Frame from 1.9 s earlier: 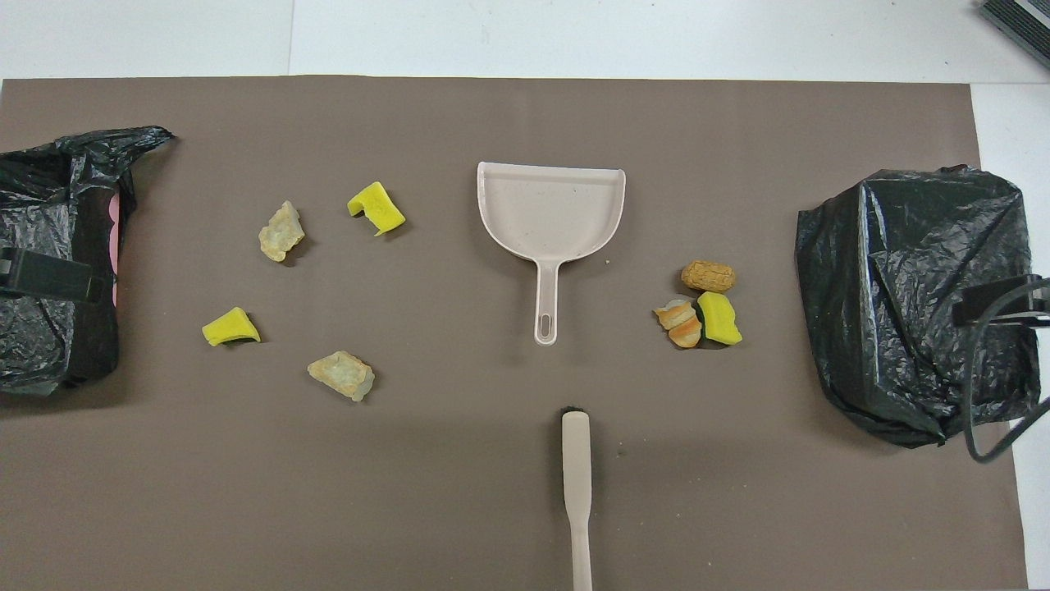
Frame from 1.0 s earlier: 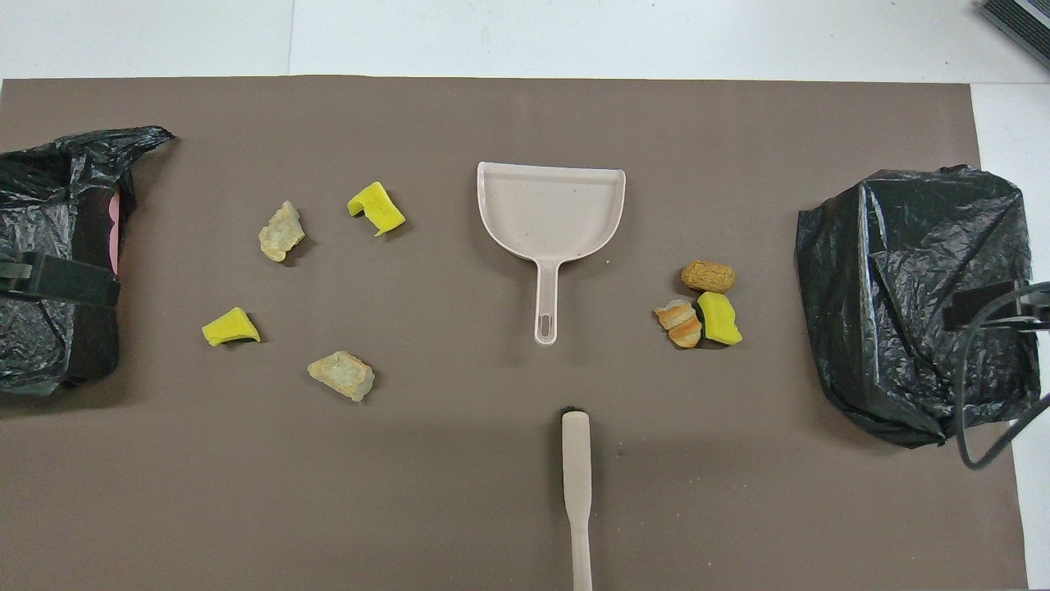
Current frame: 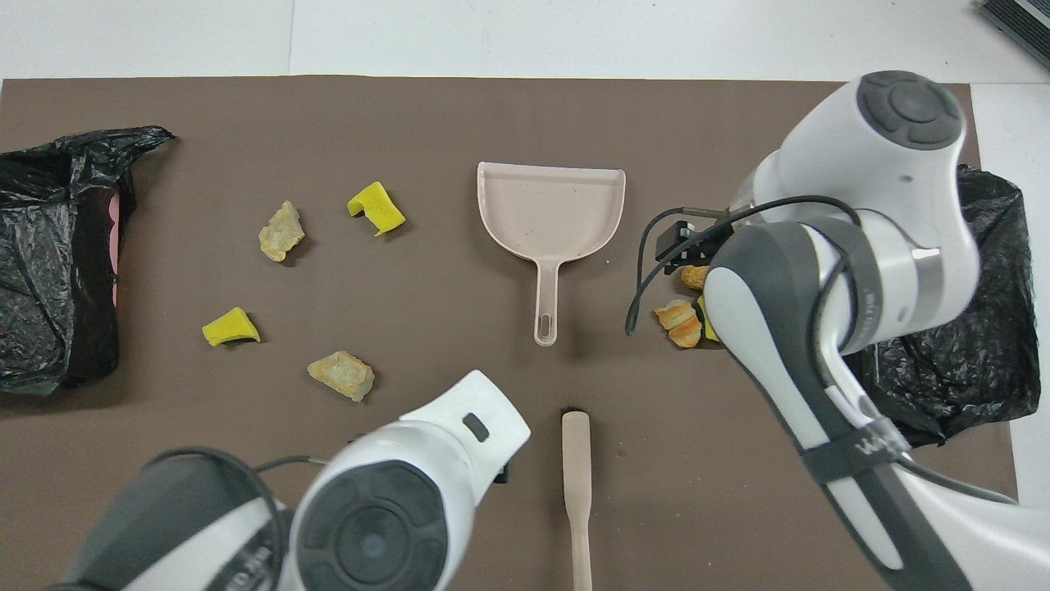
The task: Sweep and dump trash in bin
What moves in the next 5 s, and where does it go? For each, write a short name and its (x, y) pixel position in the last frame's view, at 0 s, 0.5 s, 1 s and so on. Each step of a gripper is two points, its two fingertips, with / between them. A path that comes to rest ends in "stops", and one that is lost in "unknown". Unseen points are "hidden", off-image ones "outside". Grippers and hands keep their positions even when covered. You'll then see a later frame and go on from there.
beige dustpan: (550, 227) (550, 227) (550, 227) (550, 227) (552, 227) (560, 223) (564, 217) (563, 248) (545, 268) (494, 316) (483, 335)
beige hand brush: (577, 506) (577, 506) (577, 506) (577, 506) (576, 506) (557, 497) (460, 439) (298, 358) (222, 326) (183, 364) (203, 394)
robot's left gripper: (479, 448)/(398, 442) (584, 524)/(514, 521) (614, 557)/(547, 554) (608, 559)/(548, 557) (588, 556)/(571, 556) (531, 521)/(514, 521) (425, 457)/(406, 459) (312, 399)/(292, 401) (195, 365)/(176, 369) (184, 403)/(166, 407) (215, 441)/(197, 443)
robot's right gripper: (732, 278)/(664, 267) (637, 293)/(576, 279) (588, 294)/(528, 282) (574, 305)/(515, 295) (556, 307)/(532, 303) (573, 294)/(553, 294) (657, 277)/(636, 284) (669, 297)/(657, 314) (619, 325)/(610, 344) (583, 355)/(574, 374) (575, 374)/(566, 393)

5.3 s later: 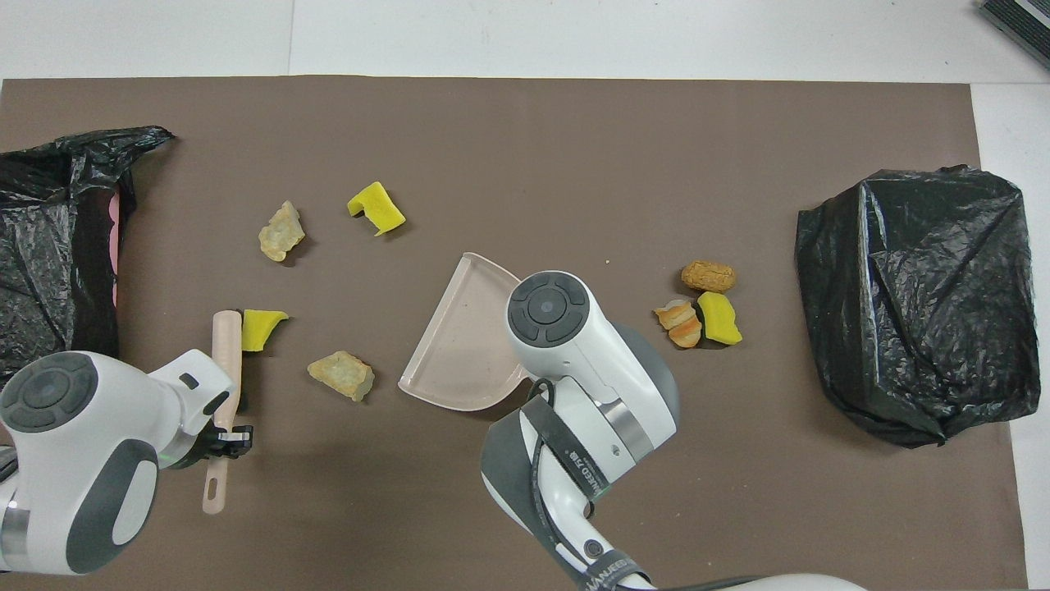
beige hand brush: (223, 409) (288, 420) (353, 410) (396, 385) (401, 357) (296, 274) (216, 244) (226, 250) (302, 259) (321, 276) (391, 350)
yellow sponge wedge: (259, 328) (306, 332) (363, 321) (419, 298) (465, 297) (456, 299) (456, 299) (456, 299) (456, 299) (457, 299) (471, 304)
notched yellow-green sponge piece: (377, 207) (377, 207) (377, 207) (377, 207) (377, 207) (377, 207) (377, 207) (378, 207) (384, 207) (402, 208) (433, 225)
bread chunk with striped crust: (341, 376) (349, 376) (382, 369) (419, 352) (453, 353) stops
pale bread scrap: (281, 231) (281, 231) (281, 231) (281, 231) (281, 231) (281, 231) (281, 231) (284, 232) (351, 236) (373, 255) (434, 316)
robot's left gripper: (232, 449)/(214, 451) (306, 460)/(289, 464) (385, 440)/(369, 446) (449, 425)/(433, 427) (406, 402)/(388, 400) (293, 320)/(275, 316) (211, 288)/(194, 284) (234, 296)/(218, 293) (299, 302)/(284, 297) (323, 335)/(310, 327) (390, 392)/(374, 388)

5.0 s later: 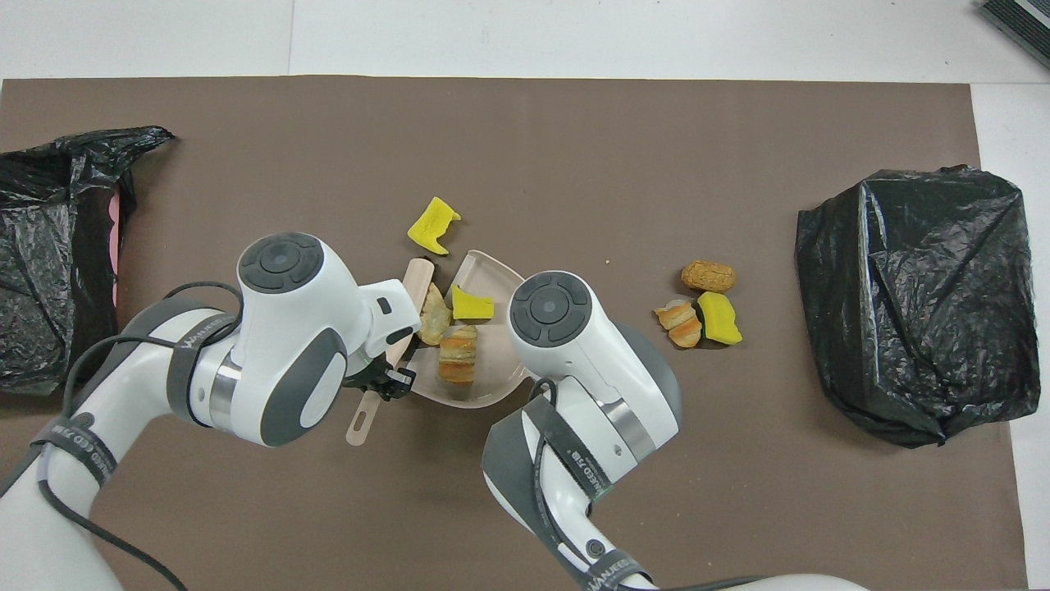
beige dustpan: (486, 340) (486, 340) (486, 340) (486, 340) (486, 340) (486, 340) (486, 339) (487, 338) (499, 323) (574, 276) (724, 211)
beige hand brush: (390, 350) (420, 359) (391, 298) (359, 233) (367, 244) (367, 295) (395, 338) (436, 342) (397, 361) (400, 418) (458, 489)
yellow sponge wedge: (471, 304) (486, 307) (487, 307) (487, 307) (487, 307) (487, 307) (496, 309) (518, 315) (530, 300) (606, 254) (758, 191)
notched yellow-green sponge piece: (433, 225) (433, 225) (433, 225) (433, 225) (433, 237) (437, 272) (465, 295) (513, 277) (521, 261) (600, 213) (757, 146)
bread chunk with striped crust: (458, 353) (473, 367) (474, 368) (474, 368) (474, 368) (474, 368) (481, 368) (499, 367) (509, 351) (581, 307) (729, 245)
pale bread scrap: (433, 315) (453, 328) (430, 317) (427, 315) (427, 315) (424, 326) (433, 353) (469, 361) (473, 346) (541, 300) (685, 236)
robot's left gripper: (388, 391)/(372, 386) (427, 404)/(409, 402) (397, 345)/(378, 343) (356, 272)/(339, 268) (362, 287)/(348, 279) (342, 352)/(330, 342) (420, 389)/(405, 384) (446, 379)/(430, 376) (397, 403)/(379, 400) (401, 462)/(382, 462) (471, 541)/(453, 542)
robot's right gripper: (579, 376)/(569, 394) (579, 376)/(569, 394) (579, 376)/(569, 394) (579, 376)/(569, 394) (579, 376)/(569, 394) (579, 376)/(569, 394) (579, 375)/(569, 394) (581, 374)/(571, 392) (582, 373)/(572, 391) (649, 323)/(636, 341) (841, 266)/(826, 286)

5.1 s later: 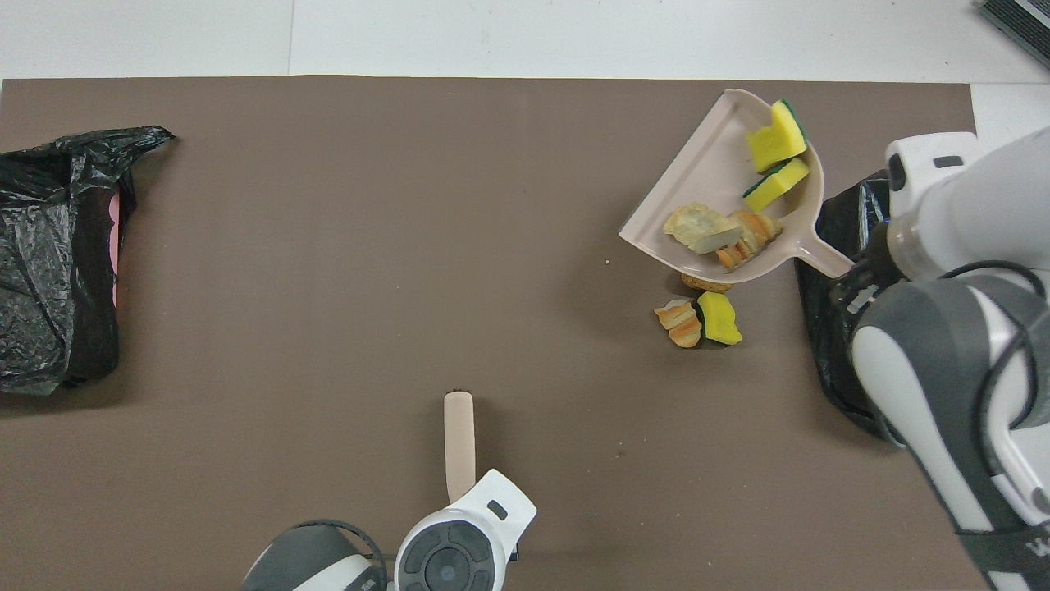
beige dustpan: (742, 204) (937, 232) (1032, 264) (1048, 274) (1041, 280) (1027, 282) (1025, 277) (1027, 287) (1019, 308) (980, 285) (881, 243)
beige hand brush: (464, 497) (483, 521) stops
yellow sponge wedge: (776, 184) (962, 213) (1041, 242) (1046, 248) (1019, 263) (963, 289) (927, 302) (926, 298) (923, 300) hidden hidden
notched yellow-green sponge piece: (776, 138) (959, 169) (1034, 195) (1025, 209) (995, 229) (938, 261) (898, 277) (899, 272) (899, 273) hidden hidden
bread chunk with striped crust: (746, 238) (939, 271) (1027, 295) (1040, 300) (1035, 301) (1006, 315) (980, 319) hidden hidden hidden hidden
pale bread scrap: (702, 228) (898, 264) (988, 307) (1005, 326) (1007, 337) (989, 355) (974, 362) (975, 361) hidden (973, 366) hidden
robot's left gripper: (476, 546)/(457, 548) (497, 571)/(479, 573) (498, 573)/(476, 575) (522, 562)/(463, 563) (465, 457)/(396, 447) (307, 359)/(228, 339) (180, 301)/(87, 275) (140, 274)/(45, 252) (132, 277)/(37, 255) (127, 292)/(30, 278) (118, 290)/(20, 279)
robot's right gripper: (867, 264)/(851, 284) outside outside outside outside outside outside outside outside outside (925, 315)/(899, 330)

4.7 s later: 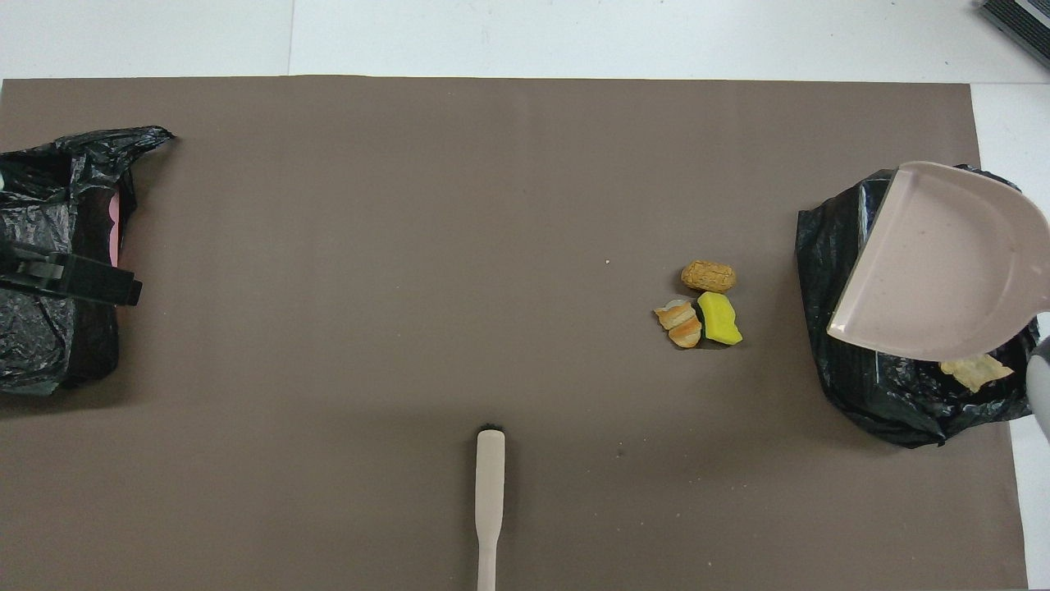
beige dustpan: (961, 273) (835, 226) (725, 210) (528, 197) (473, 217) stops
robot's left gripper: (123, 291)/(25, 279) (114, 290)/(16, 279) (112, 289)/(13, 279) (115, 290)/(17, 280) (116, 293)/(18, 282) (121, 289)/(25, 272) (231, 233)/(151, 211) (339, 211)/(268, 189) (434, 221)/(367, 209) (495, 254)/(433, 251) (499, 271)/(451, 269)
robot's right gripper: (1031, 305)/(1010, 327) (849, 321)/(823, 331) (648, 292)/(624, 294) (511, 282)/(490, 280) (478, 302)/(458, 301) (489, 295)/(449, 293) (538, 323)/(468, 321) (543, 455)/(468, 456) (532, 562)/(463, 558) (525, 589)/(460, 584) (513, 589)/(469, 588)

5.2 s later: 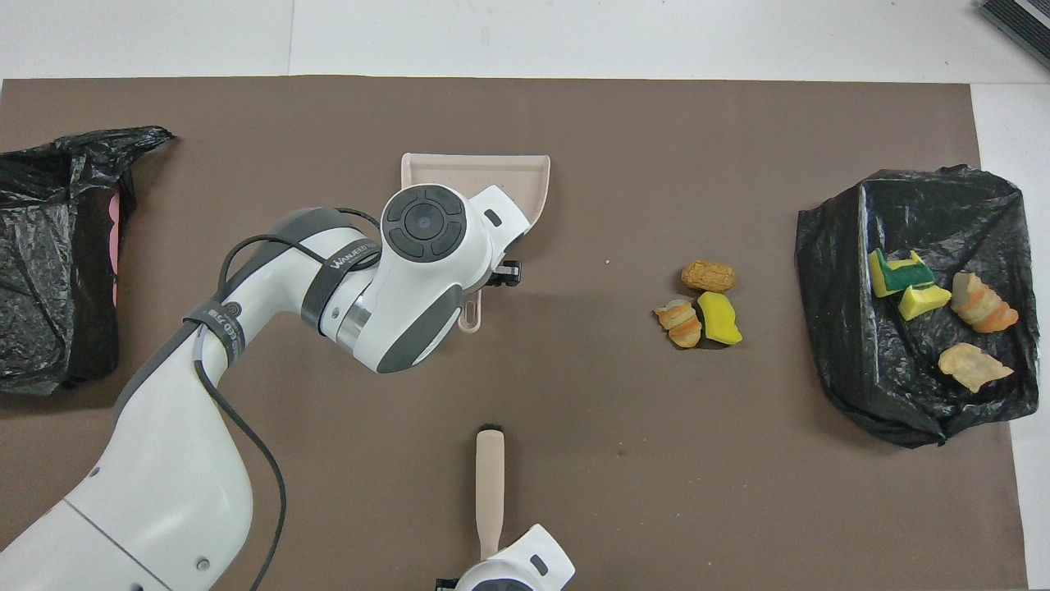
beige dustpan: (474, 217) (483, 211) (484, 216) (486, 249) (487, 278) (489, 305) stops
beige hand brush: (489, 522) (516, 517) (642, 459) (758, 389) (765, 372) (725, 374) (632, 374) (575, 375) (654, 339) (756, 301) (766, 295)
small striped croissant piece: (679, 322) (679, 322) (679, 322) (679, 322) (672, 322) (660, 322) (564, 321) (481, 323) (472, 322) stops
yellow sponge chunk: (719, 318) (719, 318) (719, 318) (719, 318) (708, 317) (691, 315) (596, 313) (516, 320) stops
robot's left gripper: (496, 277)/(454, 275) (486, 272)/(466, 271) (437, 284)/(420, 271) (418, 298)/(407, 280) (412, 316)/(407, 296) (413, 331)/(408, 311) stops
robot's right gripper: (503, 589)/(478, 588) (515, 585)/(497, 583) (648, 519)/(628, 517) (792, 435)/(771, 436) (791, 424)/(773, 426) (748, 421)/(730, 423) (647, 423)/(631, 424) (563, 433)/(546, 434) (673, 389)/(654, 391) (826, 333)/(808, 339) (754, 350)/(738, 355)

